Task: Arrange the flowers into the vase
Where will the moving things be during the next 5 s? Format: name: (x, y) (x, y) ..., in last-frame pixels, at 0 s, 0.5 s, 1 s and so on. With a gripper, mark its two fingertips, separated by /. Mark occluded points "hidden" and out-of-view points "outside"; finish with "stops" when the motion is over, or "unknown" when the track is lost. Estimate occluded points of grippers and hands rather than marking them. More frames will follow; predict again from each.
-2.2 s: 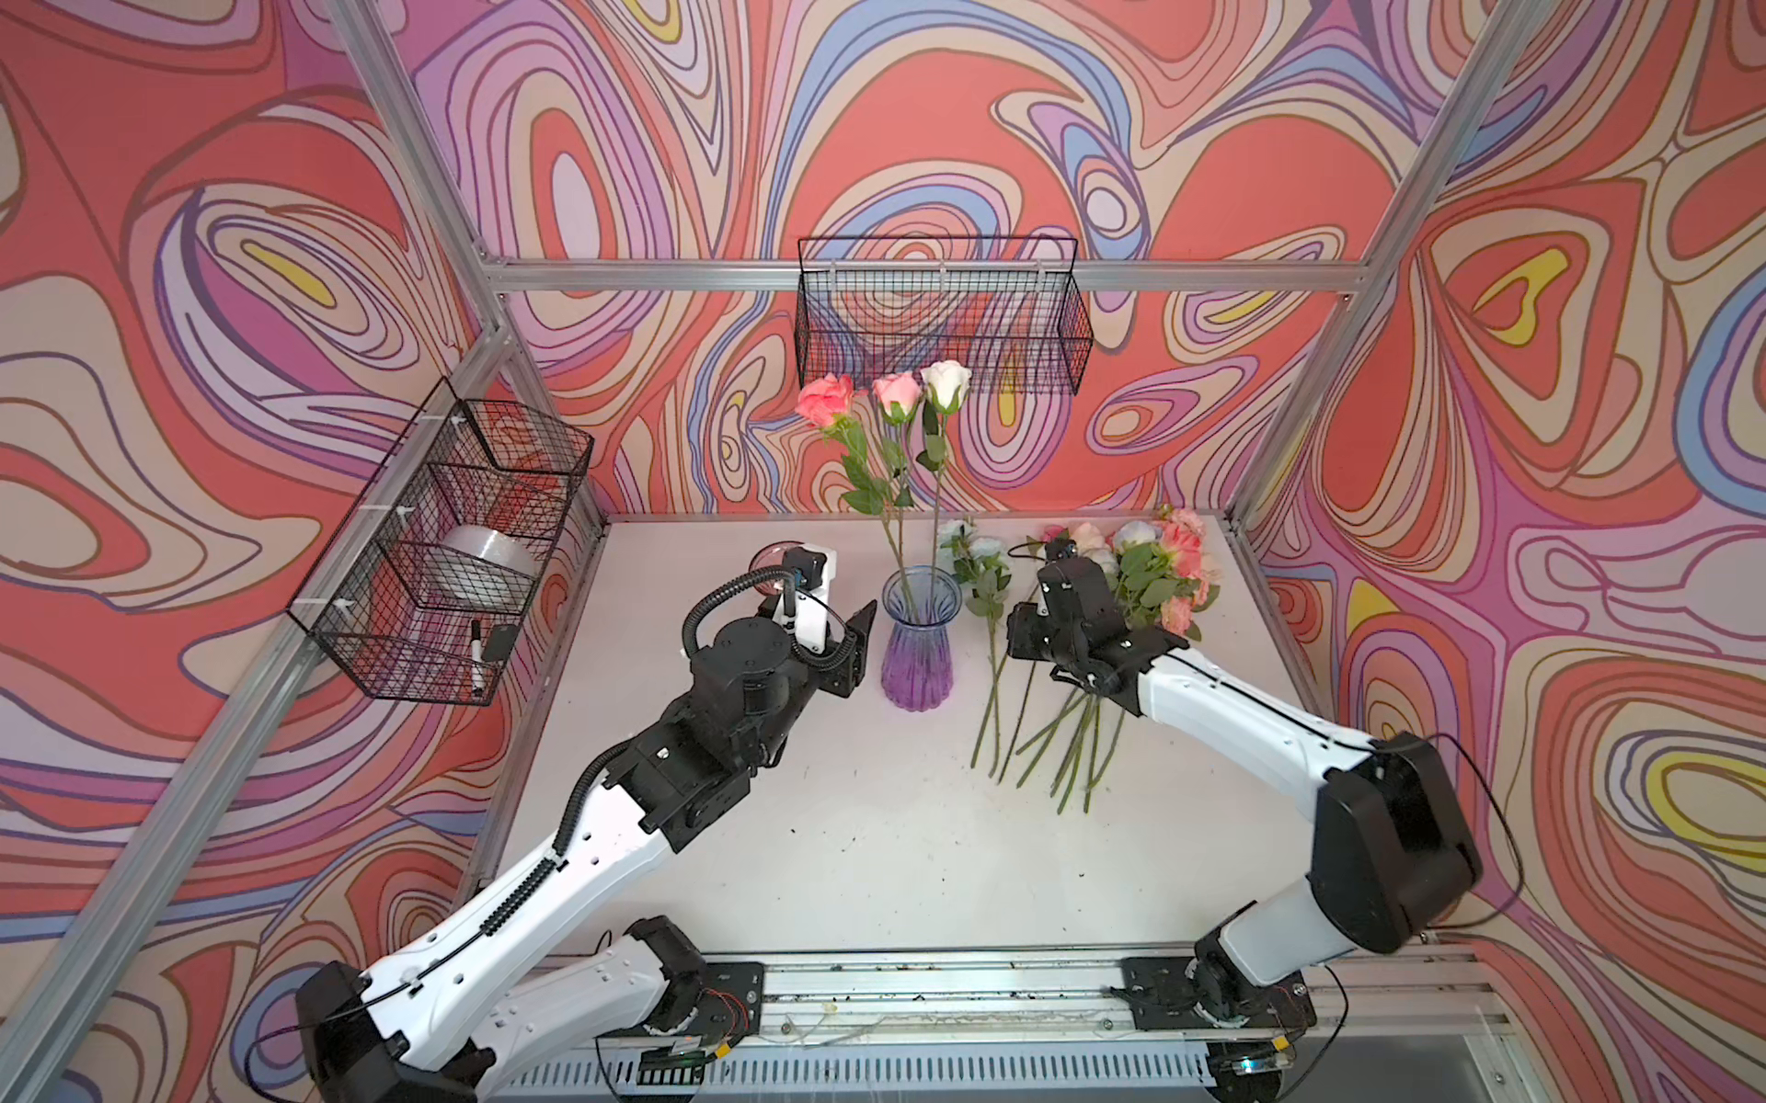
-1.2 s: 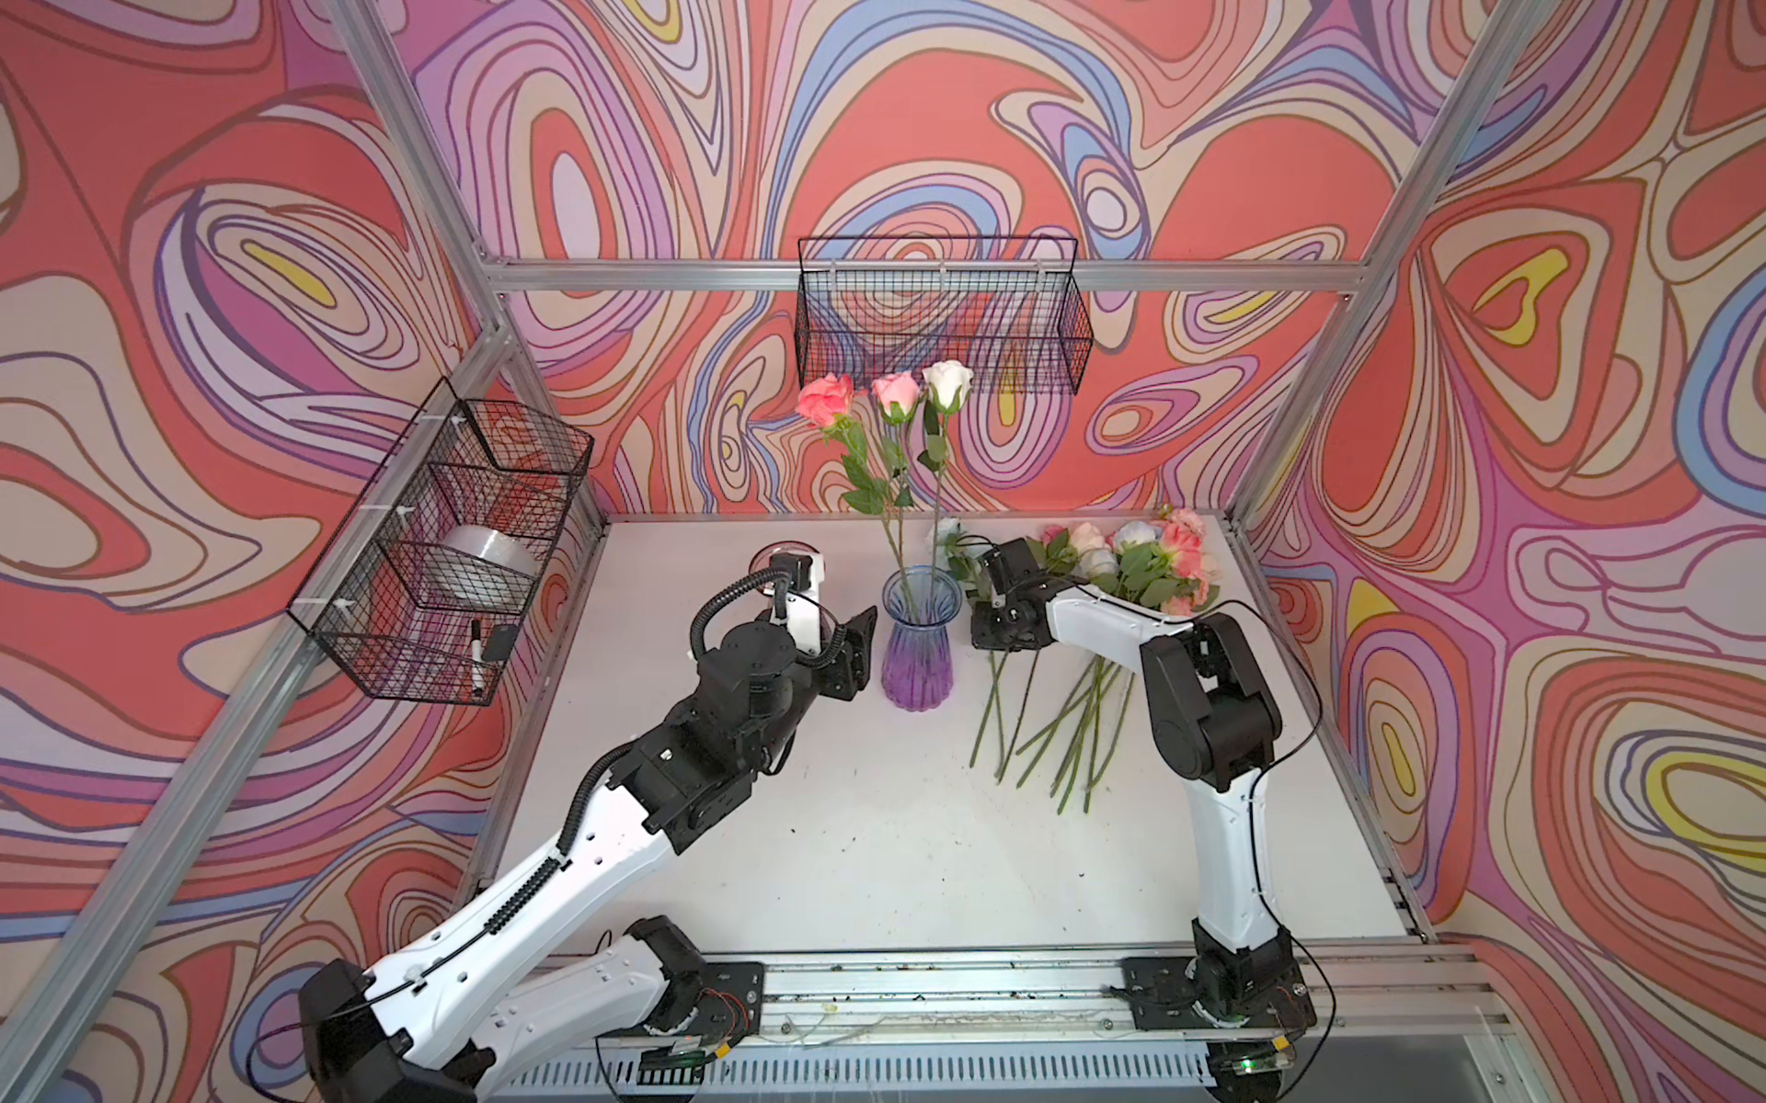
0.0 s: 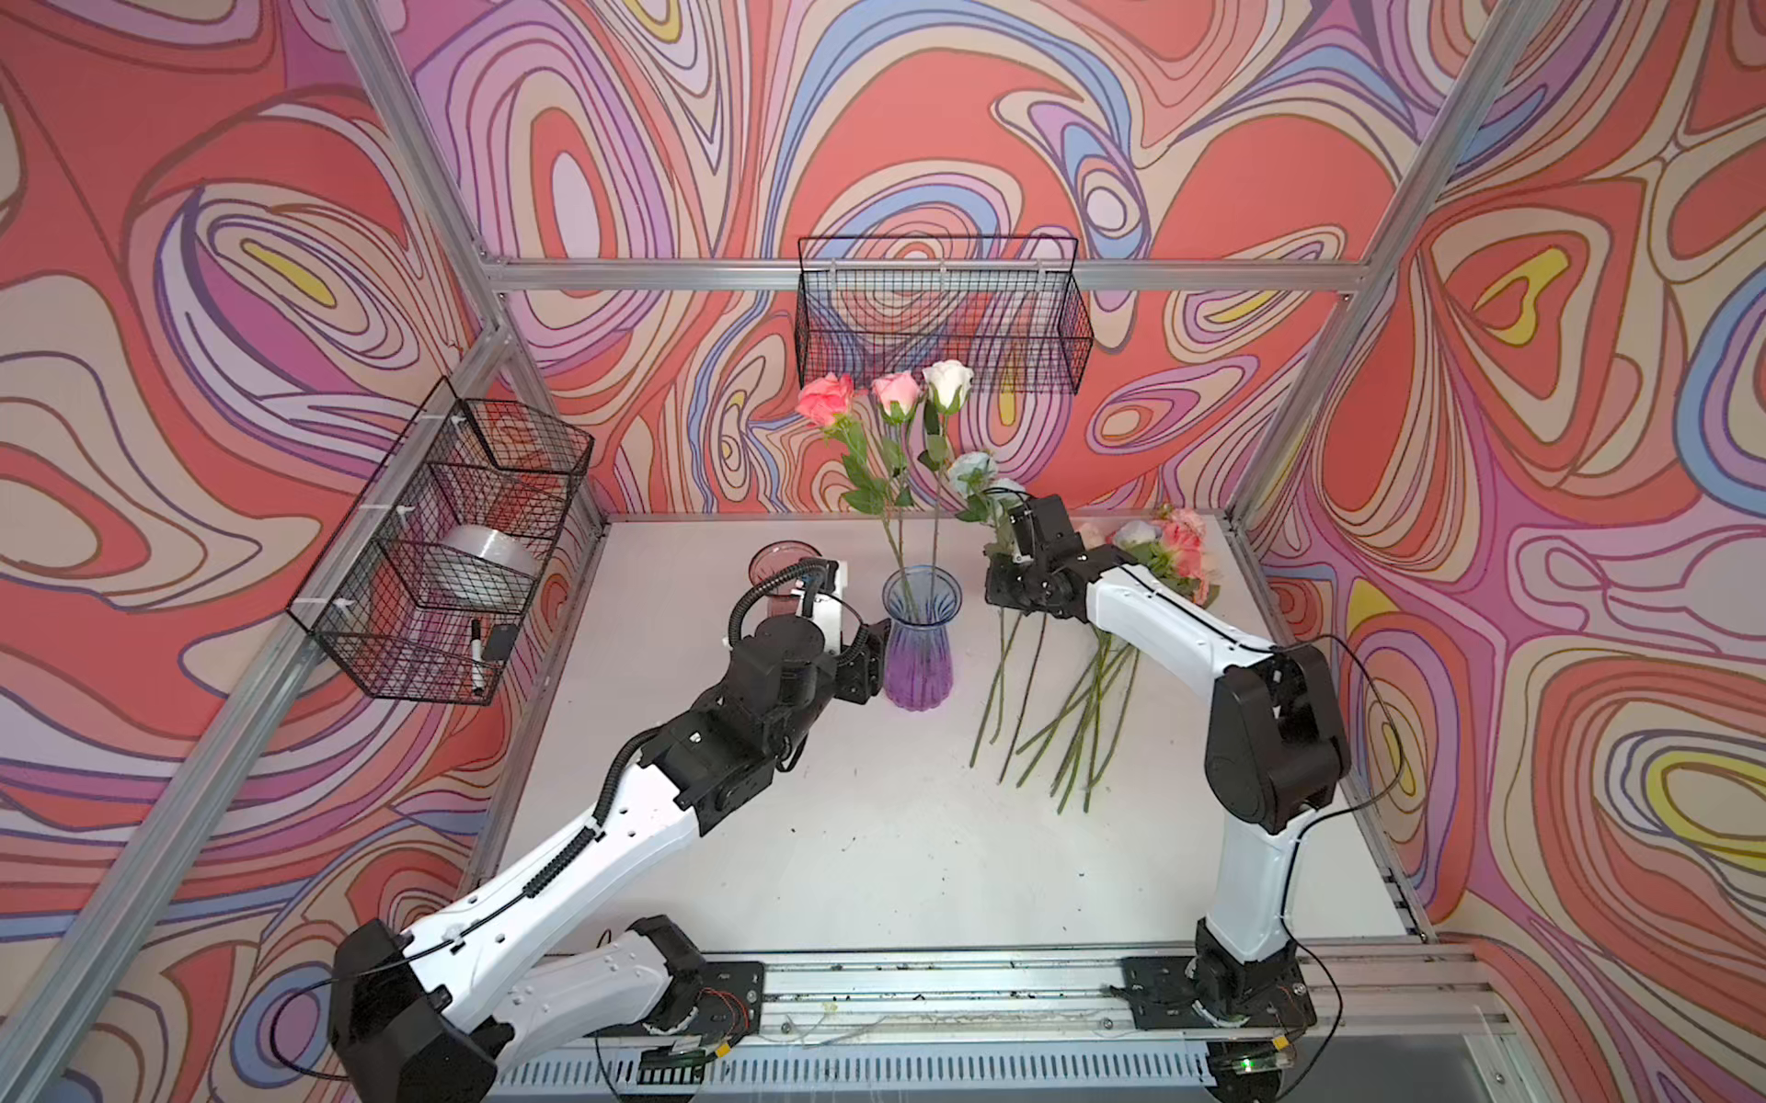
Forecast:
light blue flower stem: (991, 574) (1032, 538) (1043, 529) (1014, 416) (978, 331) (916, 358) (915, 435) (913, 502) stops
robot's left gripper: (835, 612)/(888, 623) (830, 608)/(884, 620) (829, 607)/(883, 619) (803, 597)/(861, 606) (786, 600)/(845, 605) (792, 599)/(849, 604) (799, 601)/(855, 605) (801, 601)/(856, 606) (800, 600)/(856, 605) (802, 601)/(857, 606) (819, 608)/(872, 614)
robot's right gripper: (999, 586)/(1000, 586) (1035, 553)/(1036, 553) (1050, 556)/(1051, 556) (1032, 521)/(1033, 521) (975, 413)/(976, 412) (929, 435)/(930, 435) (935, 522)/(944, 519) (931, 529)/(949, 524) (976, 527)/(1011, 523) (1060, 590)/(1073, 594) (1102, 614)/(1116, 621)

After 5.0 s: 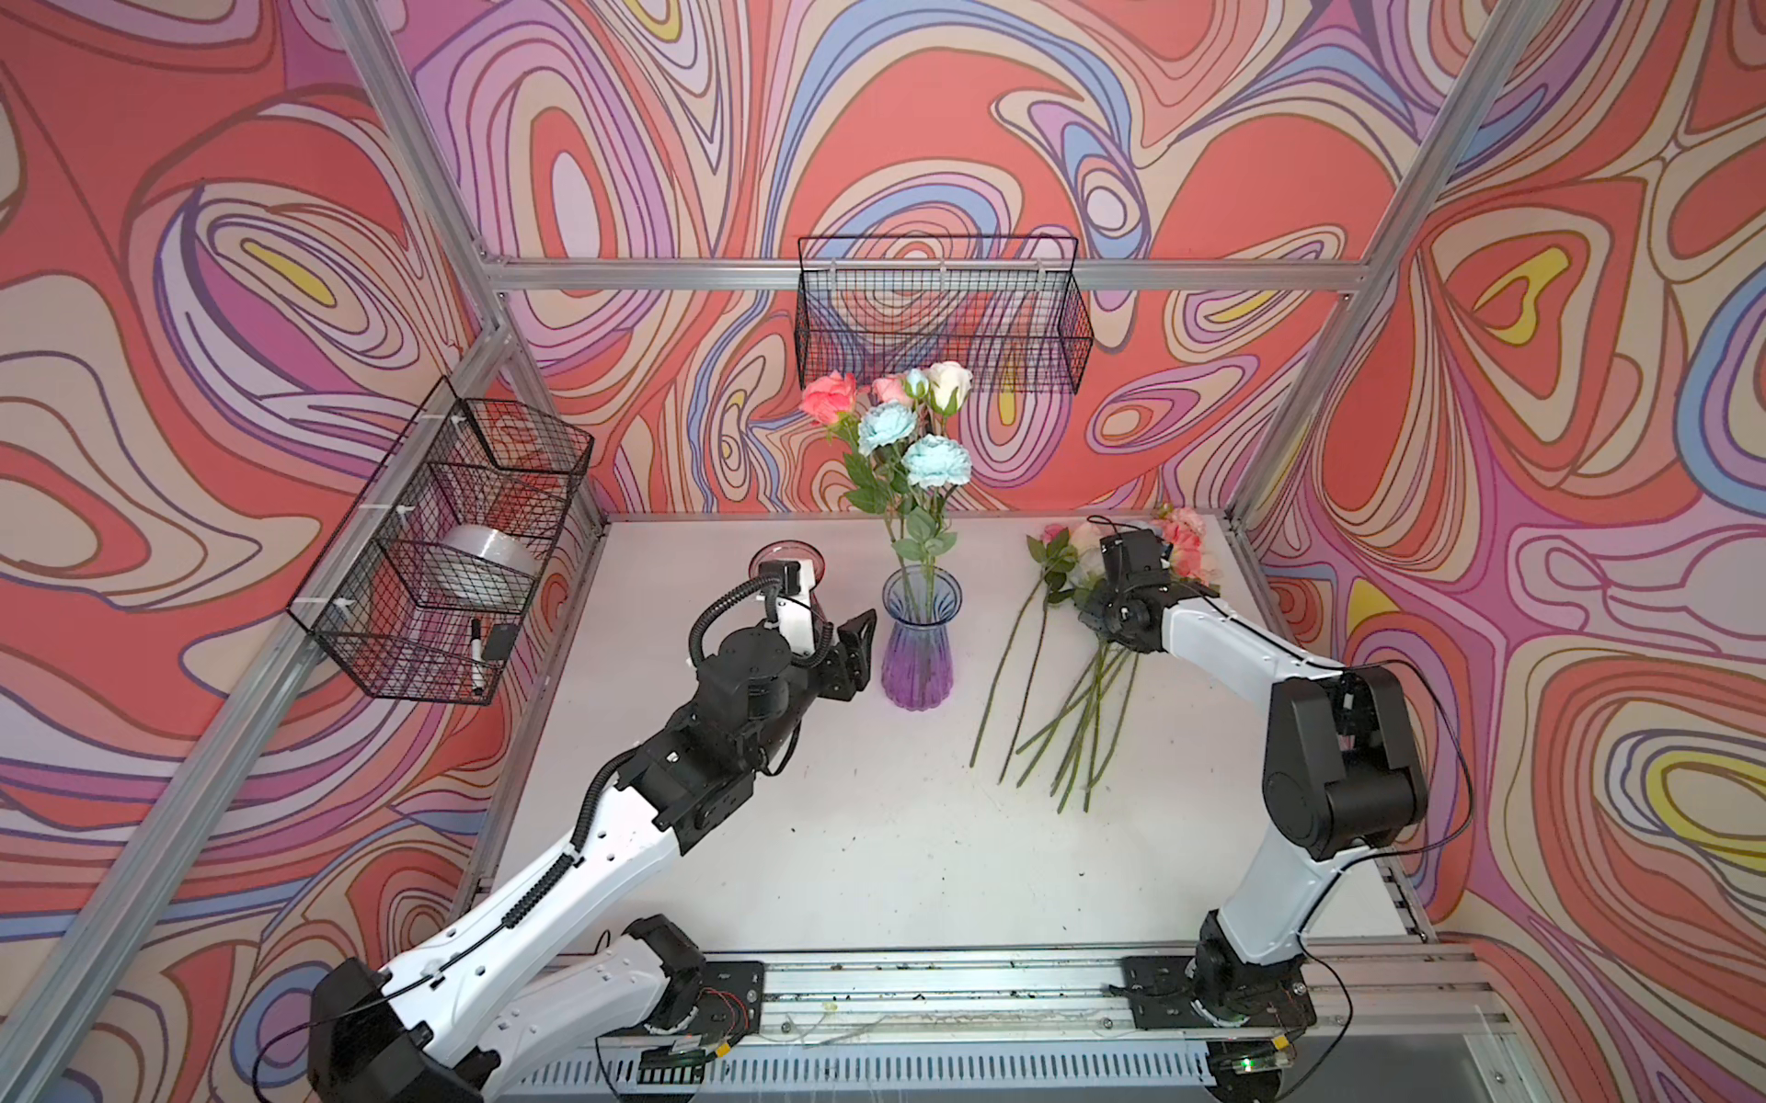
large coral rose: (1131, 629) (1131, 629) (1131, 629) (1137, 618) (1151, 593) (1143, 570) (1131, 547) (1124, 494) (1103, 353) (971, 346) (985, 309)
robot's left gripper: (820, 609)/(872, 614) (826, 612)/(877, 618) (827, 614)/(879, 620) (827, 613)/(878, 619) (827, 613)/(879, 619) (805, 601)/(860, 606) (803, 599)/(855, 601) (808, 599)/(859, 601) (789, 588)/(843, 589) stops
robot's right gripper: (1103, 614)/(1117, 621) (1115, 631)/(1128, 638) (1112, 624)/(1122, 630) (1111, 634)/(1111, 634) (1126, 589)/(1126, 589) (1107, 548)/(1107, 548) (1106, 559)/(1106, 559) (1095, 527)/(1095, 527) (1063, 373)/(1063, 373) (939, 400)/(939, 400) (952, 365)/(952, 365)

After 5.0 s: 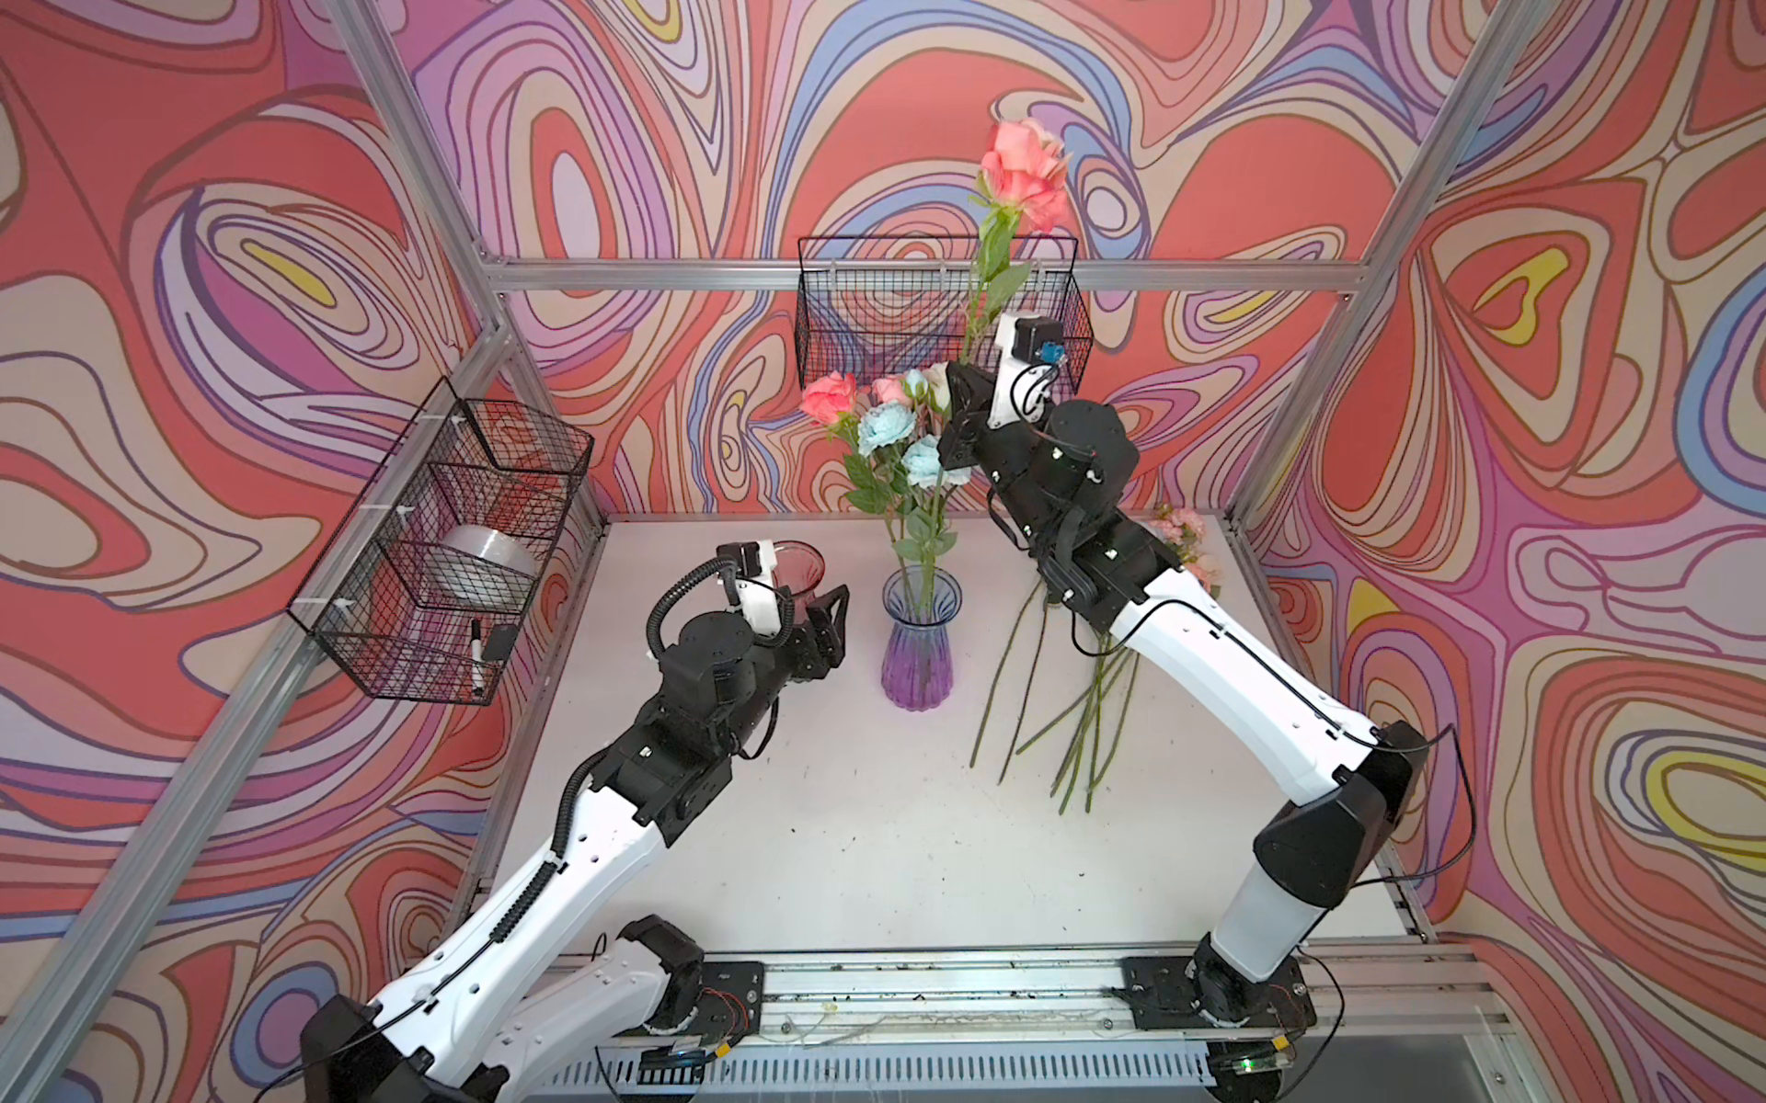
large coral rose: (985, 309) (949, 394) (923, 489) (911, 513) (869, 502) stops
robot's left gripper: (791, 589)/(844, 590) (791, 589)/(844, 590) (790, 589)/(843, 590) (793, 590)/(846, 592) (794, 591)/(847, 592) (793, 590)/(846, 592) (827, 597)/(870, 601) (917, 650)/(958, 669) (894, 631)/(941, 652) (887, 627)/(936, 648) (880, 622)/(931, 644)
robot's right gripper: (952, 365)/(952, 365) (914, 464)/(914, 464) (899, 496)/(909, 492) (897, 502)/(916, 496) (895, 539)/(919, 532) (913, 536)/(937, 531) (1086, 555)/(1104, 559) (1053, 612)/(1069, 618) (1022, 591)/(1036, 597) (1023, 597)/(1023, 597) (1029, 567)/(1029, 567)

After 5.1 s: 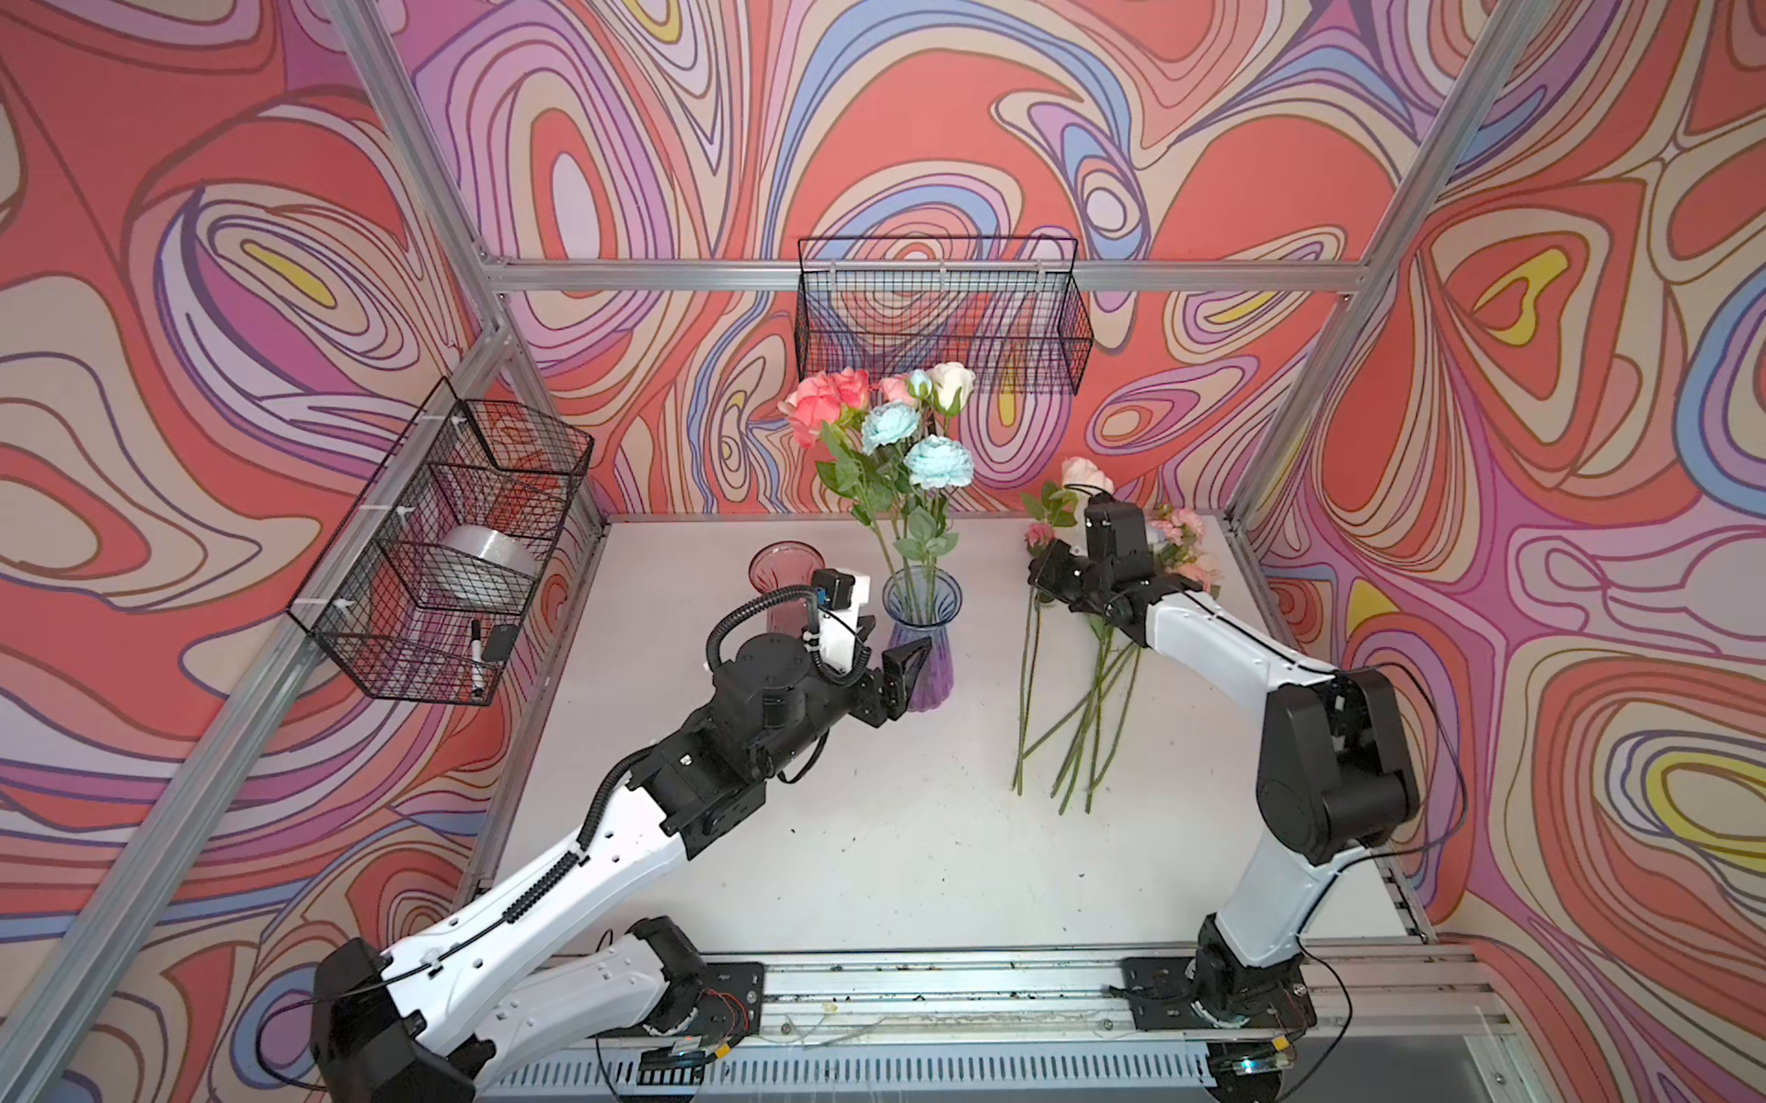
cream rose: (1051, 585) (1067, 522) (1075, 430) (1063, 366) (1038, 365) (993, 462) (971, 515) (971, 505) stops
robot's left gripper: (876, 620)/(928, 641) (818, 601)/(880, 616) (746, 608)/(809, 603) (744, 606)/(804, 597) (748, 606)/(808, 598) (749, 606)/(809, 598) (755, 607)/(815, 600) (771, 609)/(827, 603) (805, 615)/(855, 612) stops
robot's right gripper: (1031, 564)/(1031, 564) (1024, 533)/(1024, 533) (1045, 434)/(1045, 434) (1031, 363)/(1031, 363) (998, 360)/(998, 360) (947, 488)/(948, 487) (937, 535)/(970, 530) (998, 545)/(1030, 545) (1056, 585)/(1087, 592) (1044, 589)/(1072, 595) (1034, 605)/(1048, 608)

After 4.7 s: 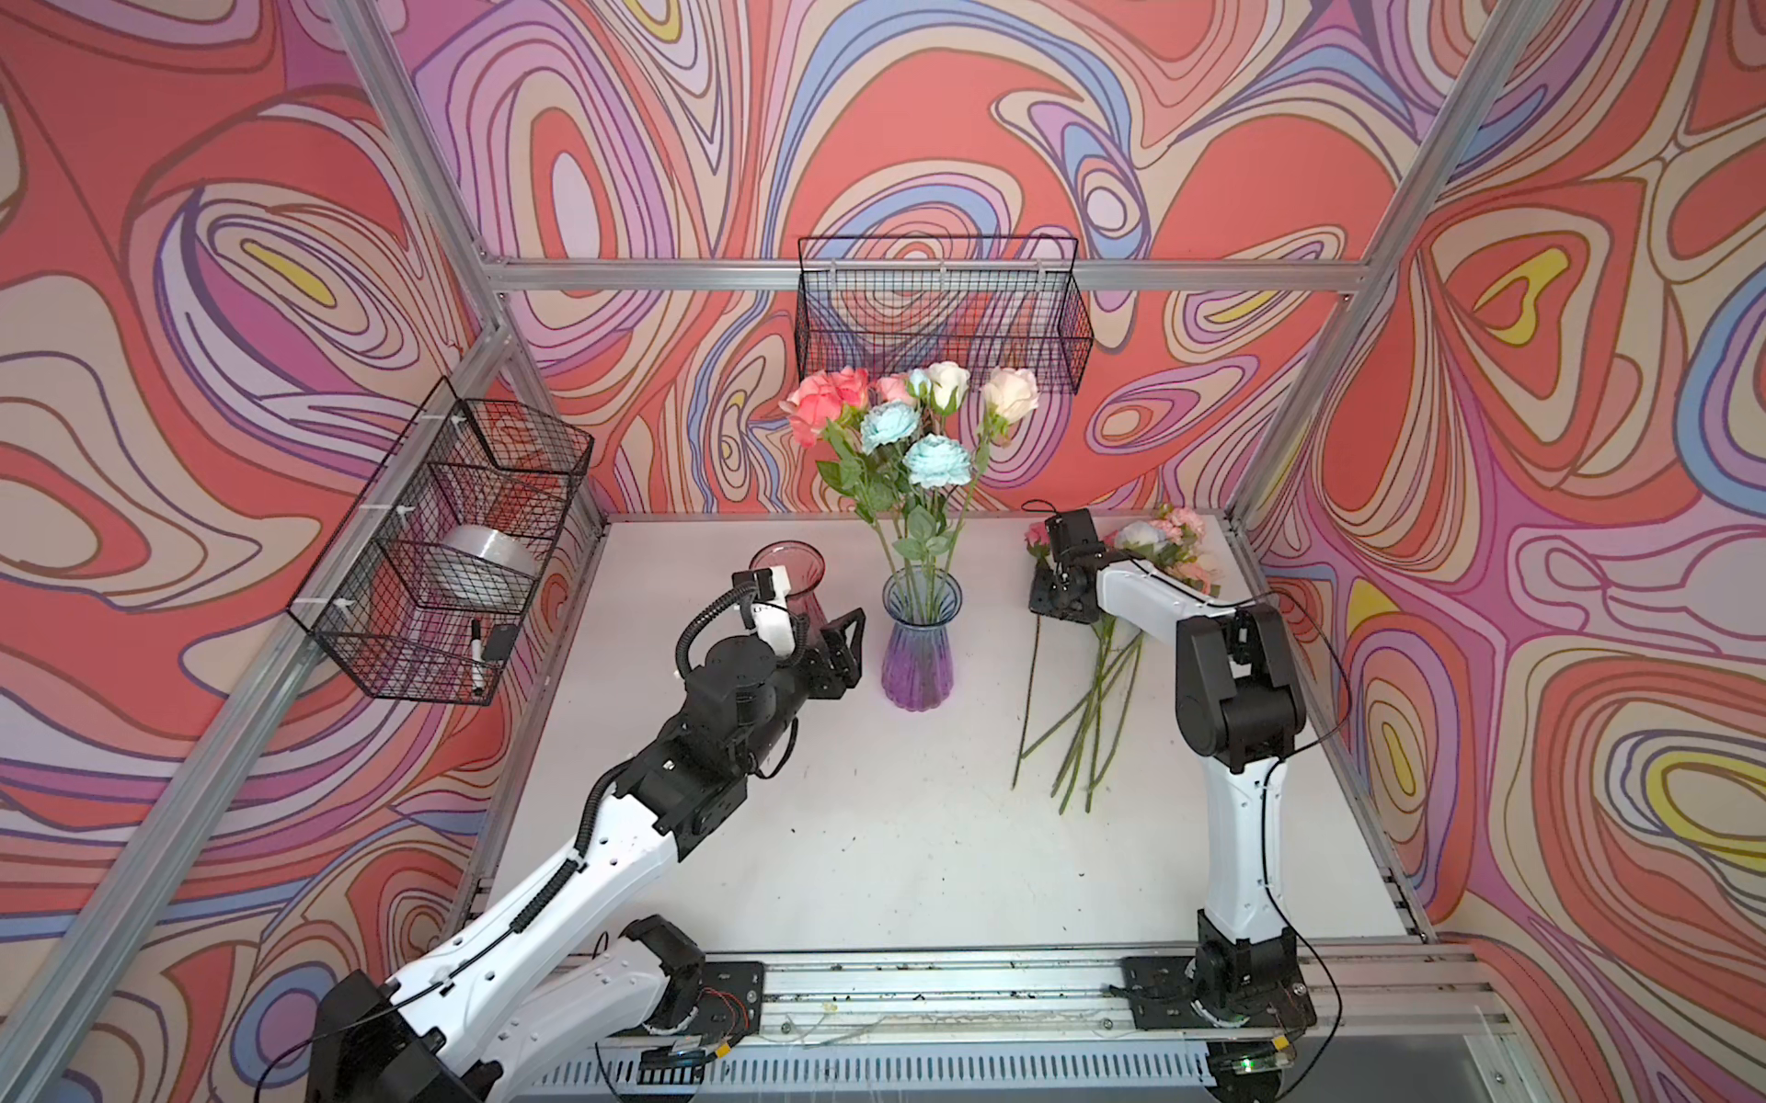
hot pink rose: (1035, 637) (1037, 637) (1040, 626) (1035, 522) (1030, 431) (974, 400) (918, 433) (883, 513) stops
robot's left gripper: (810, 616)/(860, 614) (810, 616)/(860, 614) (808, 615)/(860, 613) (783, 605)/(838, 603) (771, 601)/(829, 599) (763, 599)/(823, 596) (763, 598)/(823, 595) (771, 599)/(829, 597) stops
robot's right gripper: (1039, 600)/(1063, 605) (1037, 609)/(1042, 610) (1047, 604)/(1047, 604) (1034, 509)/(1034, 509) (1020, 425)/(1020, 425) (957, 345)/(957, 345) (910, 452)/(917, 450) (934, 527)/(970, 520) (1021, 568)/(1049, 575) (963, 582)/(984, 590) (952, 596)/(969, 602)

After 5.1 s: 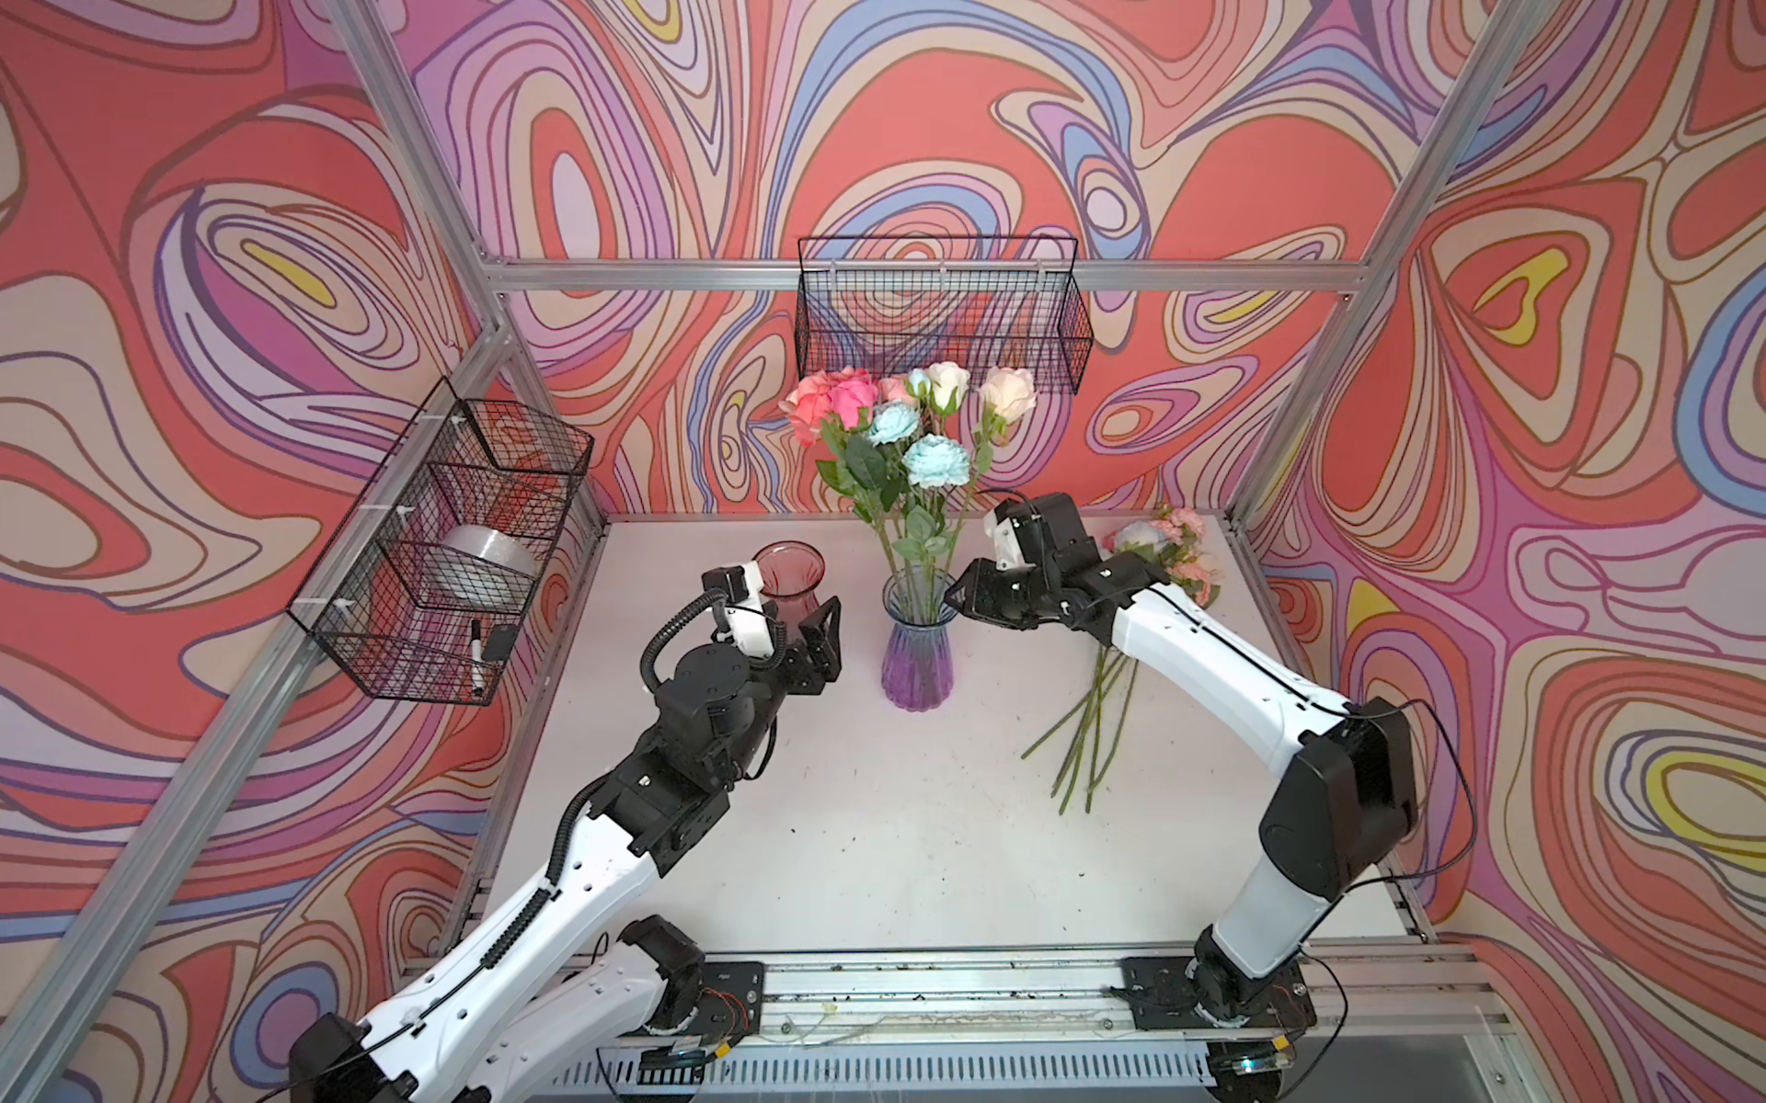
purple glass vase: (919, 640) (922, 648) (943, 620) stops
red glass vase: (795, 612) (795, 612) (795, 612) (795, 612) (795, 612) (795, 612) (795, 612) (806, 609) (817, 662) (902, 739) (941, 756)
robot's left gripper: (777, 603)/(835, 601) (770, 601)/(828, 598) (767, 600)/(826, 597) (766, 599)/(826, 597) (750, 566)/(814, 561) (741, 546)/(778, 536) (757, 582)/(781, 578) (779, 587)/(785, 586) (786, 636)/(791, 634) (876, 706)/(881, 707) (919, 720)/(925, 722)
robot's right gripper: (946, 597)/(963, 602) (949, 602)/(953, 603) (969, 581)/(973, 582) (974, 566)/(991, 569) (1001, 554)/(1029, 560) (1055, 584)/(1085, 590) (1080, 588)/(1112, 594) (1095, 602)/(1128, 608) stops

